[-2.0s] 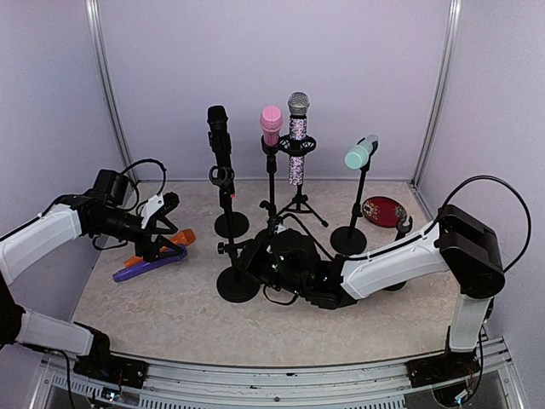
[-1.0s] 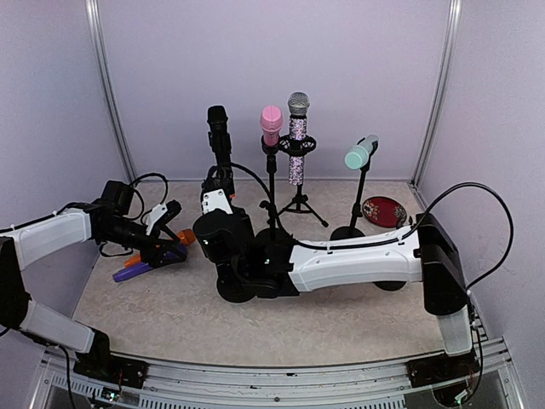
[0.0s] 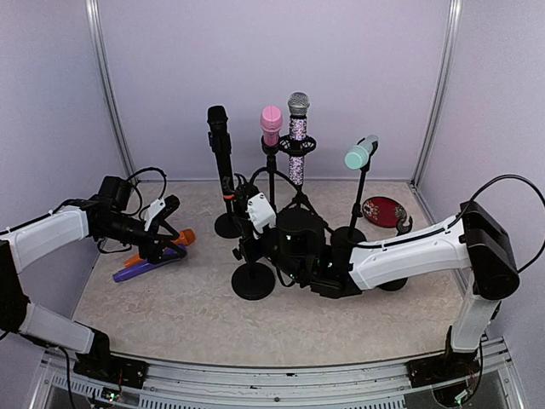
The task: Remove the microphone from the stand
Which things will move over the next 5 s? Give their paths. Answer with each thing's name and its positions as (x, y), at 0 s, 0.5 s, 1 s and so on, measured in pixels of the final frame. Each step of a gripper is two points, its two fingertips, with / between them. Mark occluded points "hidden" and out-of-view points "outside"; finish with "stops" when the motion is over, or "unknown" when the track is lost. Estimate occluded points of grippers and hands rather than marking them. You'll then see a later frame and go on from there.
black adjustable microphone stand: (248, 248) (239, 253) (236, 256) (236, 256) (236, 256) (236, 256) (242, 267) (247, 274) stops
robot's left gripper: (178, 237)/(184, 254) (183, 237)/(188, 255) (190, 235)/(194, 255) (187, 233)/(192, 252) (182, 227)/(188, 248) stops
robot's right gripper: (235, 219)/(239, 216) (219, 233)/(226, 224) (223, 239)/(250, 210) (244, 255)/(267, 255) (228, 272)/(238, 290) (223, 260)/(225, 270) (229, 265)/(230, 268) (235, 263)/(245, 278) (223, 256)/(251, 256) (250, 265)/(278, 256) (351, 282)/(372, 282)

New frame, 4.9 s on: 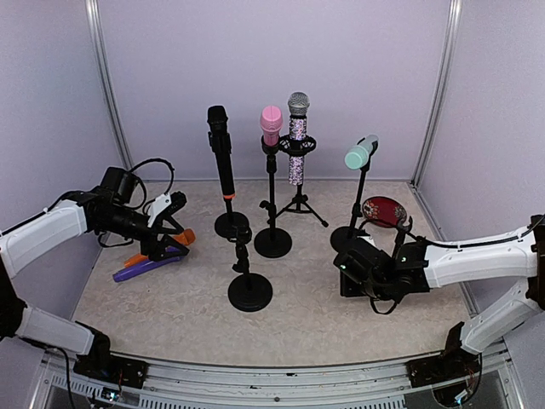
black adjustable microphone stand: (247, 274) (247, 274) (247, 274) (247, 274) (247, 274) (247, 274) (258, 274) (308, 279) (373, 270) (410, 260) (416, 258)
short black microphone stand: (393, 257) (394, 241) (388, 234) (387, 234) (387, 233) (387, 233) (387, 233) (387, 234) (387, 238) (387, 234) (387, 233)
robot's right gripper: (341, 278)/(364, 277) (376, 285)/(388, 286) (374, 277)/(391, 277) (356, 258)/(381, 254) (277, 274)/(314, 255) (226, 251)/(260, 230) (244, 236)/(253, 230) (313, 238)/(324, 232) (388, 231)/(398, 229) (420, 221)/(430, 219) (408, 197)/(445, 197)

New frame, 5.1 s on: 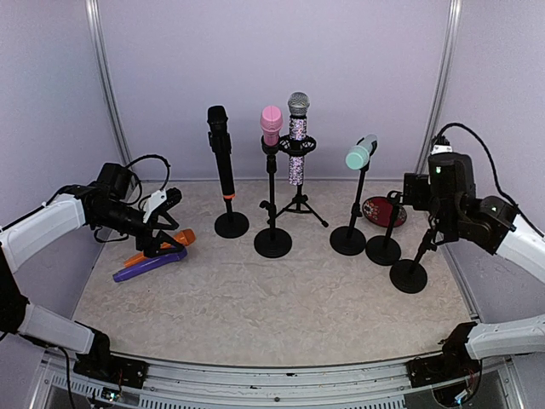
mint green microphone: (360, 153) (360, 153) (351, 149) (344, 147) (342, 147) (341, 147) (329, 153) (292, 176) (232, 182) (194, 189) (192, 192)
tall black microphone stand: (354, 212) (354, 212) (351, 213) (349, 213) (348, 213) (347, 214) (339, 222) (307, 241) (258, 245) (225, 247) (224, 247)
robot's right gripper: (411, 179)/(450, 181) (377, 171)/(414, 149) (362, 151)/(386, 125) (354, 152)/(376, 122) (339, 160)/(355, 130) (331, 152)/(339, 135) (318, 156)/(324, 143) (283, 181)/(289, 166) (210, 187)/(215, 172) (180, 197)/(185, 181) (176, 221)/(188, 181)

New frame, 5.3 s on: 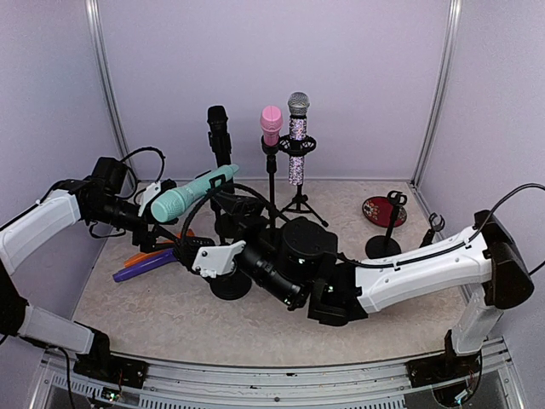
mint green microphone: (191, 193) (191, 193) (191, 193) (190, 192) (192, 191) (193, 191) (197, 190) (197, 187) (208, 184) (217, 185) (221, 186)
tall black microphone stand: (224, 247) (224, 247) (224, 247) (224, 246) (224, 246) (225, 245) (228, 243) (226, 240) (229, 238) stops
robot's left gripper: (177, 222)/(181, 243) (181, 219)/(185, 239) (182, 205)/(186, 227) (174, 205)/(178, 229) (179, 199)/(182, 226) (185, 198)/(186, 226) (188, 201)/(188, 230) (200, 196)/(201, 226) (207, 195)/(208, 224) (210, 193)/(211, 222) (204, 192)/(206, 221)
robot's right gripper: (191, 241)/(209, 192) (241, 229)/(268, 215) (233, 261)/(245, 267) (217, 252)/(223, 262) (217, 251)/(221, 258) (220, 251)/(221, 254) (223, 251)/(225, 253) (221, 248)/(225, 250) (225, 249)/(229, 250) (229, 250)/(238, 249) (251, 262)/(264, 263)

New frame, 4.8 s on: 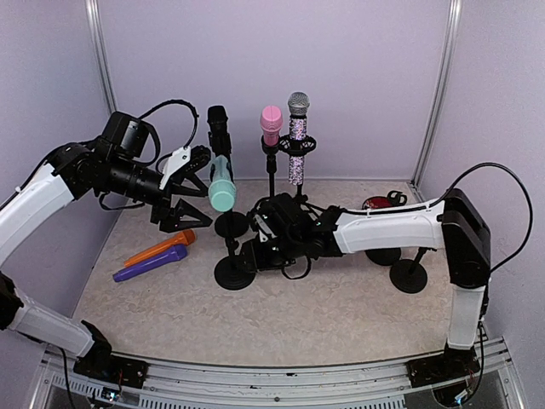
robot's left gripper: (209, 194)/(210, 222) (182, 197)/(185, 223) (166, 207)/(169, 231) (168, 216)/(171, 238) (169, 214)/(172, 237) (170, 214)/(174, 237) (178, 217)/(182, 238) (183, 212)/(188, 231) (182, 216)/(186, 236) stops
robot's right gripper: (238, 263)/(254, 262) (242, 243)/(251, 245) (226, 242)/(233, 242) (228, 243)/(235, 243) (232, 252)/(235, 251) (236, 253)/(238, 252) (236, 262)/(257, 249) (235, 248)/(253, 241) (229, 247)/(241, 242) (235, 247)/(237, 246) (237, 250)/(239, 248)

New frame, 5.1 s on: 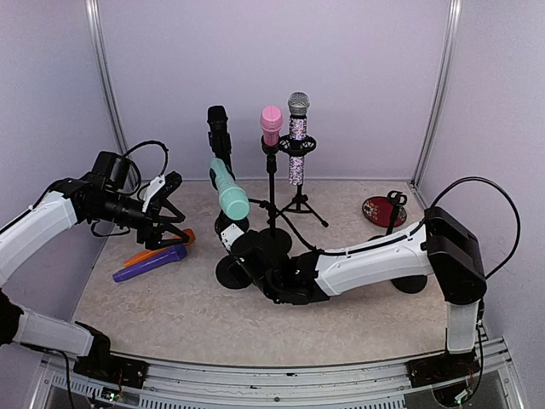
mint green microphone: (229, 192) (227, 194) (229, 192) (231, 190) (232, 188) (232, 188) (231, 188) (237, 185) (244, 182) (236, 182) (236, 182)
robot's left gripper: (184, 219)/(188, 239) (184, 219)/(188, 239) (183, 217)/(188, 237) (184, 215)/(189, 235) (183, 214)/(188, 234) (183, 215)/(187, 234) (182, 214)/(187, 235) (183, 214)/(187, 234) (193, 208)/(199, 228) (205, 198)/(213, 213) (217, 200)/(224, 207)
robot's right gripper: (238, 250)/(240, 248) (237, 250)/(238, 248) (235, 254)/(236, 244) (233, 270)/(239, 249) (247, 269)/(263, 258) (238, 254)/(247, 259) (229, 244)/(234, 251) (234, 248)/(235, 250) (237, 248)/(239, 249) stops

